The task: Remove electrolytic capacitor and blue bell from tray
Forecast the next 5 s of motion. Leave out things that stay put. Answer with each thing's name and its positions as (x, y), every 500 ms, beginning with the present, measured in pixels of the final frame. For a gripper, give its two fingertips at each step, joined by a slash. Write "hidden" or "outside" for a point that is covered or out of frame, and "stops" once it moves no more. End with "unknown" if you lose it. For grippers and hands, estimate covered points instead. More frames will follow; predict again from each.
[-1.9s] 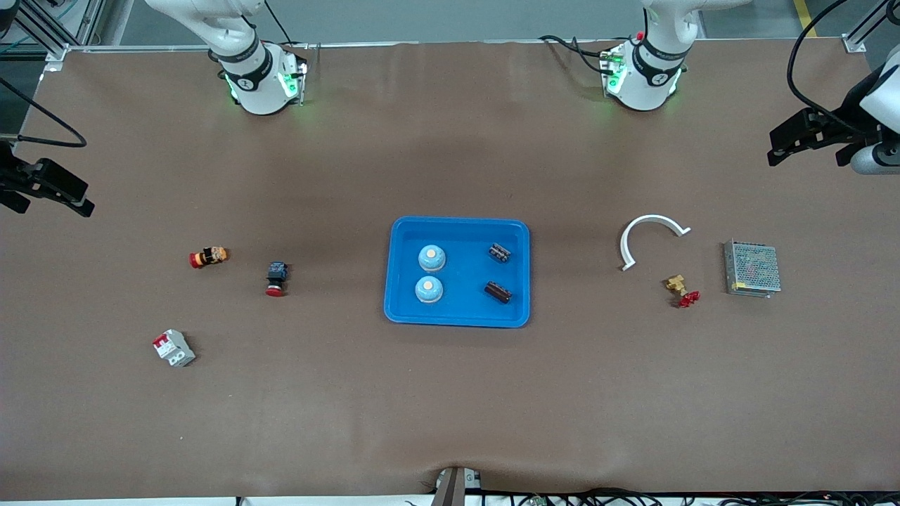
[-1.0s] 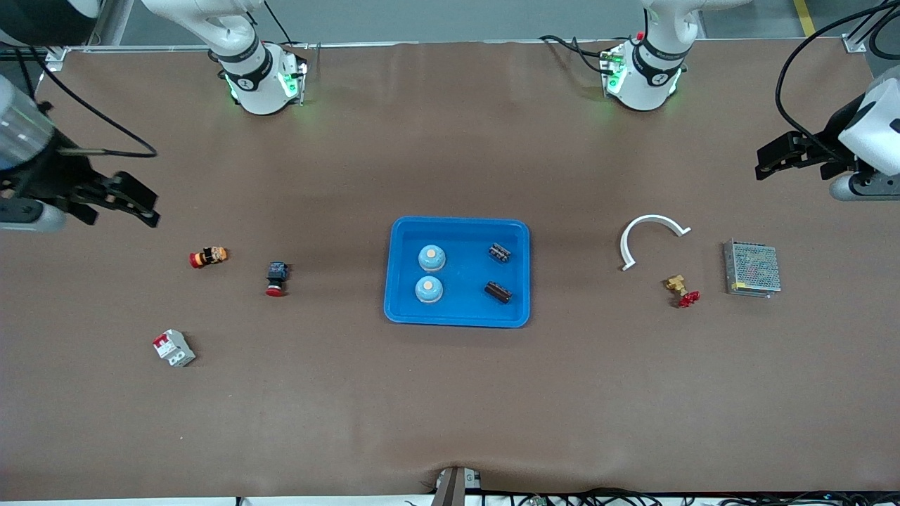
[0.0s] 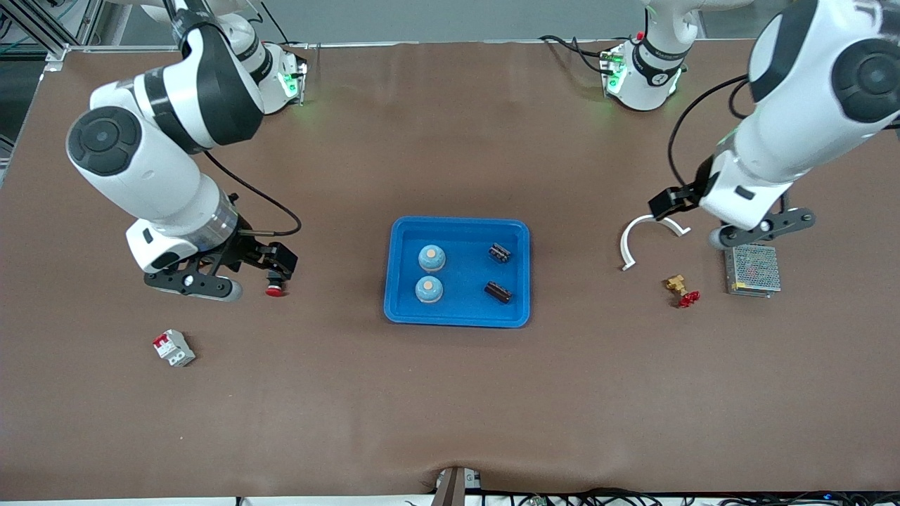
robot's left gripper: (656, 216)/(706, 203) (601, 235)/(644, 218) (562, 241)/(599, 220) (548, 244)/(581, 223) (541, 244)/(570, 223) (525, 244)/(549, 223) (509, 247)/(527, 227) (499, 250)/(512, 231) (492, 255)/(503, 237) (497, 263)/(507, 246) (499, 261)/(506, 251)
robot's right gripper: (241, 267)/(289, 274) (292, 271)/(336, 282) (329, 274)/(371, 285) (348, 272)/(388, 282) (372, 272)/(411, 281) (385, 275)/(423, 284) (394, 273)/(432, 279) (399, 277)/(436, 283) (401, 281)/(437, 286) stops

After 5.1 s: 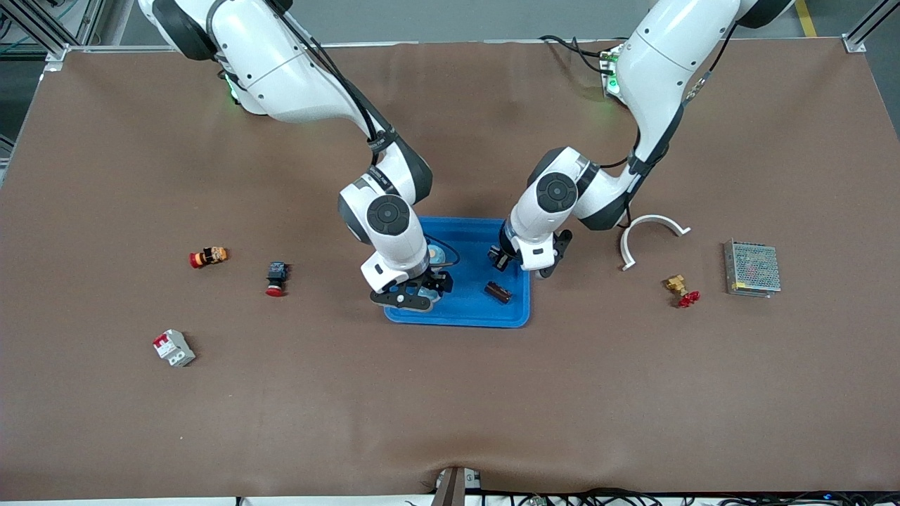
blue bell: (429, 290) (429, 290) (429, 290) (429, 290) (429, 290) (429, 290) hidden hidden (395, 300) (332, 319) (279, 333)
short black capacitor: (499, 253) (513, 255) (573, 262) (618, 262) (639, 255) (658, 249) (659, 249) (660, 249) hidden hidden (660, 249)
robot's left gripper: (499, 261)/(505, 251) (505, 265)/(512, 255) (573, 269)/(581, 258) (642, 270)/(653, 261) (661, 259)/(672, 250) (657, 254)/(667, 247) (665, 270)/(689, 251) (661, 292)/(694, 269) (587, 296)/(616, 268) (536, 302)/(559, 270) (503, 305)/(522, 274)
robot's right gripper: (404, 287)/(440, 292) (409, 284)/(445, 288) (411, 286)/(447, 290) (411, 286)/(446, 290) (412, 286)/(447, 289) (413, 286)/(447, 289) (418, 288)/(443, 290) (413, 292)/(438, 295) (378, 297)/(406, 299) (317, 318)/(347, 315) (266, 333)/(295, 325)

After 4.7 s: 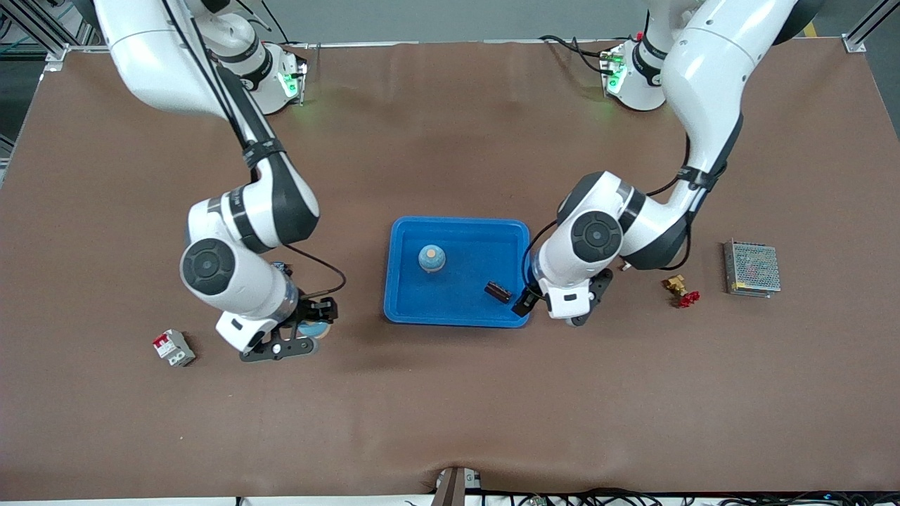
blue bell: (314, 325) (263, 337) (235, 345) (219, 352) (218, 359) stops
long dark brown capacitor: (498, 292) (498, 292) hidden hidden hidden hidden hidden hidden hidden (654, 308) (653, 308)
robot's left gripper: (521, 304)/(542, 271) (498, 307)/(515, 276) (485, 298)/(499, 273) (488, 295)/(497, 278) (489, 292)/(495, 282) (498, 295)/(505, 285) (564, 298)/(572, 288) (624, 303)/(632, 292) (651, 307)/(658, 297) (646, 307)/(653, 297) (642, 317)/(659, 290)
robot's right gripper: (300, 323)/(329, 319) (249, 338)/(278, 328) (212, 345)/(240, 332) (202, 358)/(228, 343) (206, 365)/(230, 349) (205, 367)/(228, 352) (202, 369)/(229, 352) (196, 372)/(231, 352) (203, 359)/(240, 345) (256, 344)/(293, 344) (301, 327)/(338, 335)

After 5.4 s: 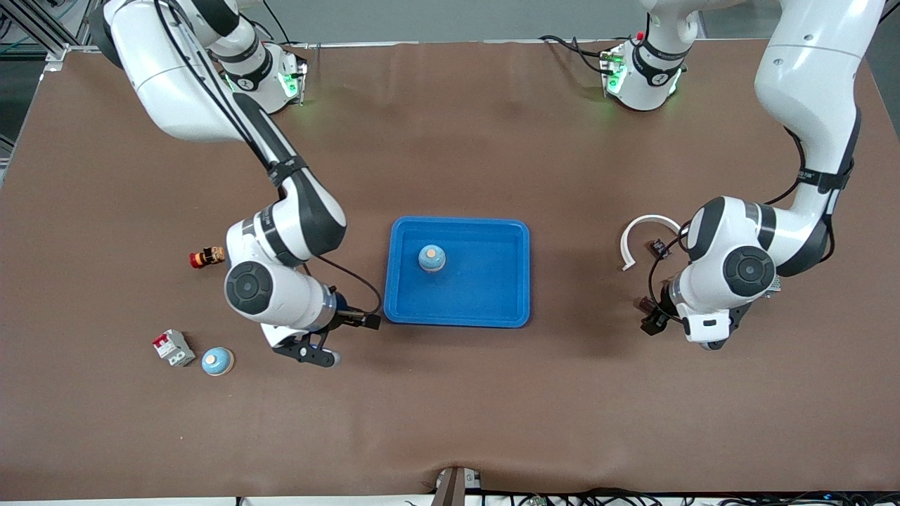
robot's left gripper: (648, 320)/(670, 289) (669, 314)/(700, 285) (710, 284)/(750, 261) (743, 248)/(791, 227) (767, 225)/(820, 211) (762, 201)/(819, 190) (775, 192)/(833, 182) (779, 186)/(838, 176) (779, 185)/(837, 175) (782, 185)/(840, 174) (787, 185)/(846, 174)
robot's right gripper: (337, 313)/(374, 322) (376, 289)/(414, 300) (402, 277)/(438, 287) (410, 265)/(446, 274) (411, 257)/(447, 264) stops

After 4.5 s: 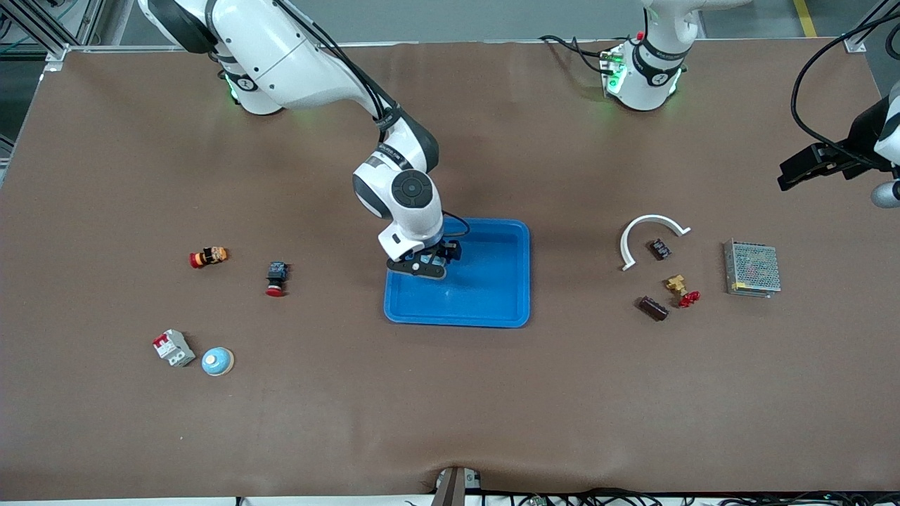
blue bell: hidden hidden hidden hidden hidden hidden (354, 312) (324, 323) (294, 334) (286, 337) (284, 338)
robot's right gripper: (413, 254)/(448, 259) (416, 254)/(450, 259) (415, 255)/(450, 261) (419, 257)/(447, 261) (421, 259)/(446, 262) (417, 274)/(443, 278) (371, 292)/(401, 296) (306, 325)/(337, 324) (275, 336)/(305, 333) (272, 339)/(300, 335) (270, 340)/(297, 335)

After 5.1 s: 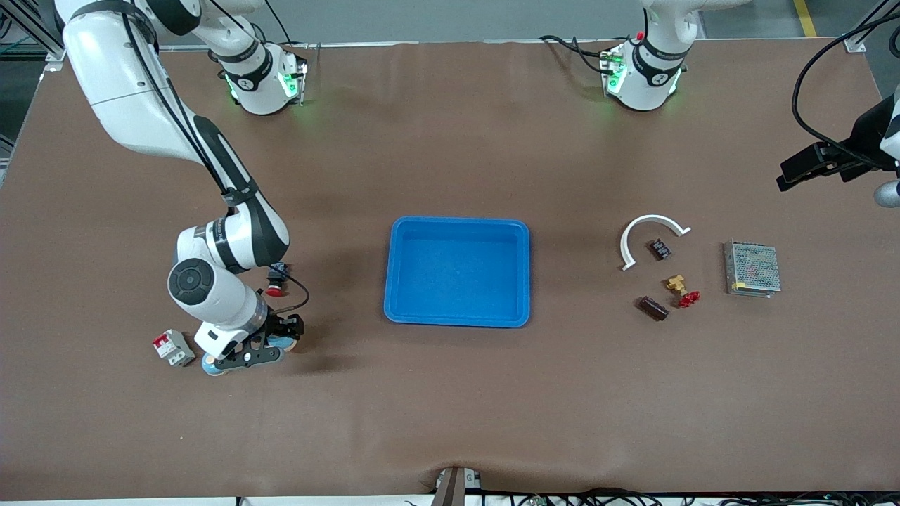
robot's right gripper: (269, 341)/(296, 336) (272, 342)/(299, 337) (275, 341)/(301, 336) (275, 342)/(302, 336) (268, 343)/(301, 337) (259, 344)/(297, 337) (212, 306)/(257, 299) (166, 241)/(218, 237) (97, 205)/(149, 201) (45, 191)/(101, 189) (38, 196)/(95, 194)

